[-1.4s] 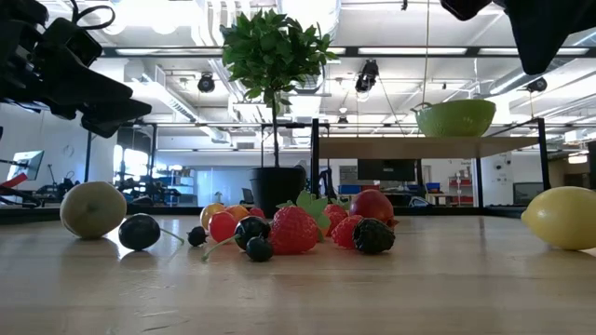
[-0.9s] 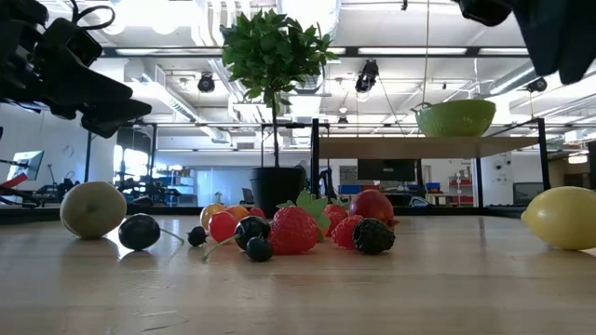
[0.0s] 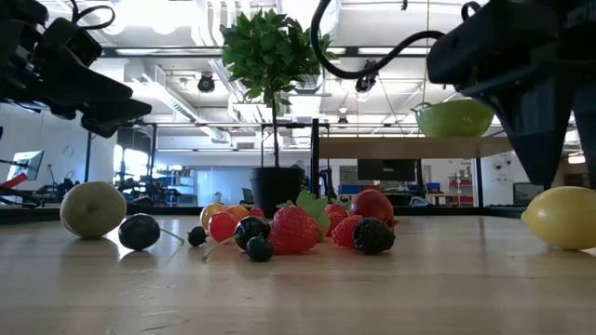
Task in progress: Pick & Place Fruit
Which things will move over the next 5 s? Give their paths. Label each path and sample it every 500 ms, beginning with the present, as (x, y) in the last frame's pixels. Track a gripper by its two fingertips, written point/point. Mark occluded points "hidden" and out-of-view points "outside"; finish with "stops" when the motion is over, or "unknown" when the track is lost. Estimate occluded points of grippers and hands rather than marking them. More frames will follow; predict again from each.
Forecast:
yellow lemon: (565, 218) (568, 218) (571, 219) (552, 196) (519, 159) (486, 122) (433, 82) (432, 69) (441, 82) hidden hidden
robot's right gripper: (546, 182)/outside (534, 224)/outside (553, 259)/outside (558, 259)/outside (550, 237)/(584, 236) (479, 148)/(506, 153) (410, 90)/(429, 97) (415, 72)/(432, 78) (429, 95)/(445, 97) (437, 119)/(453, 119) (438, 135)/(454, 133)

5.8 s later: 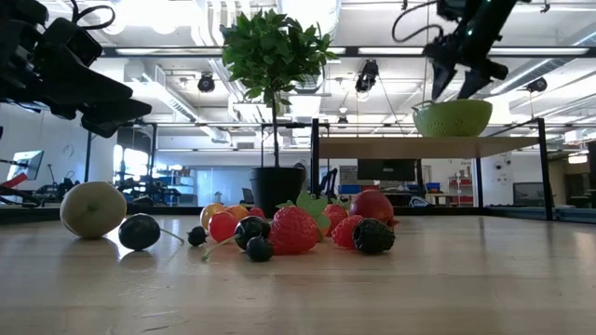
robot's right gripper: (433, 101)/(455, 106) (409, 28)/(418, 50) outside outside (358, 56)/(363, 74) (358, 140)/(373, 144) (359, 176)/(381, 175) (354, 197)/(379, 196) (357, 233)/(379, 228) (358, 231)/(375, 227) (358, 228)/(372, 225)

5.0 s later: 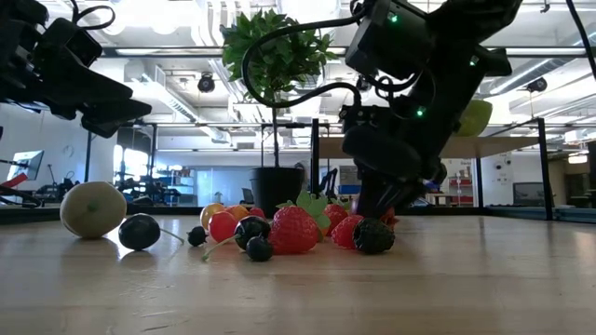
dark red pomegranate: (373, 210) (389, 131) (412, 68) (435, 78) (452, 92) (465, 103) stops
robot's right gripper: (358, 228)/(372, 225) (377, 157)/(388, 158) (396, 68)/(407, 75) (422, 85)/(435, 87) (441, 105)/(455, 105) (452, 112)/(468, 110) (447, 109)/(465, 106) (423, 71)/(441, 75) (387, 24)/(396, 36) (356, 47)/(360, 59) (339, 116)/(350, 122)

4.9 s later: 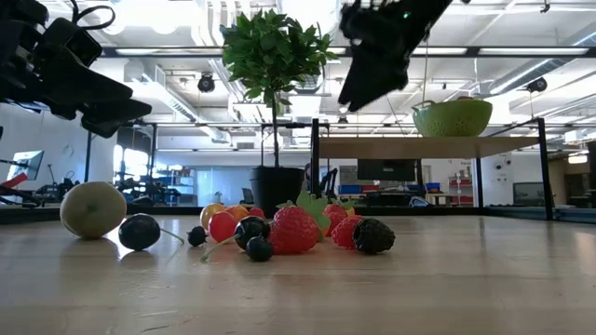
small orange fruit: (346, 215) (346, 215) (346, 215) (346, 215) (346, 215) hidden hidden hidden (383, 140) (398, 122) (423, 90)
robot's right gripper: (342, 104)/(350, 111) (330, 160)/(345, 164) (331, 190)/(350, 191) (337, 211)/(353, 208) (343, 218)/(357, 215) (344, 224)/(356, 220) (347, 224)/(356, 221) (350, 224)/(356, 222) (367, 188)/(373, 187) (385, 80)/(391, 84) (419, 71)/(426, 73)

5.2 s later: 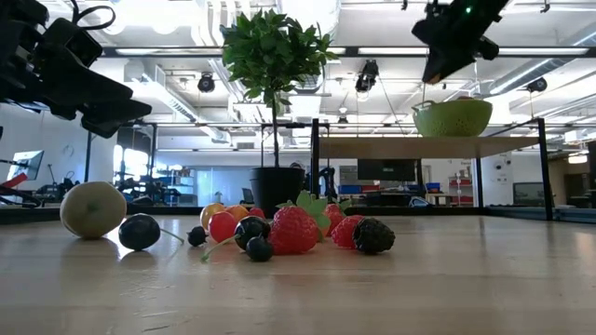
robot's right gripper: (425, 83)/(432, 83) (428, 105)/(436, 104) (429, 107)/(440, 106) (414, 86)/(425, 86) (383, 46)/(390, 51) (366, 22)/(371, 29) (361, 49)/(365, 58) (354, 84)/(357, 92) (319, 135)/(327, 139) (321, 189)/(336, 190) (322, 218)/(341, 217)

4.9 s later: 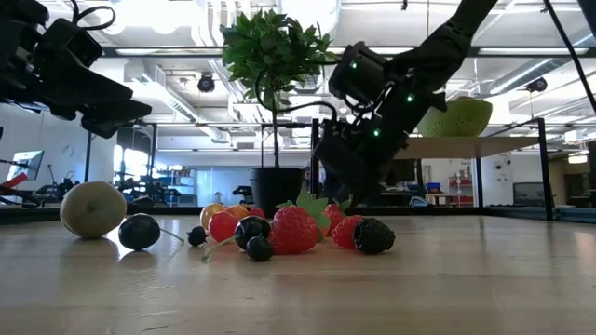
small red berry: hidden hidden hidden (349, 199) (365, 137) (397, 90) (431, 81) (444, 95) (446, 99) hidden hidden
robot's right gripper: (321, 212)/(339, 211) (323, 223)/(338, 222) (329, 224)/(335, 224) (331, 223)/(337, 223) (348, 152)/(352, 155) (392, 65)/(396, 69) (420, 85)/(426, 86) (435, 101)/(441, 101) (432, 102)/(444, 101) (397, 58)/(406, 66) (364, 16)/(365, 25)

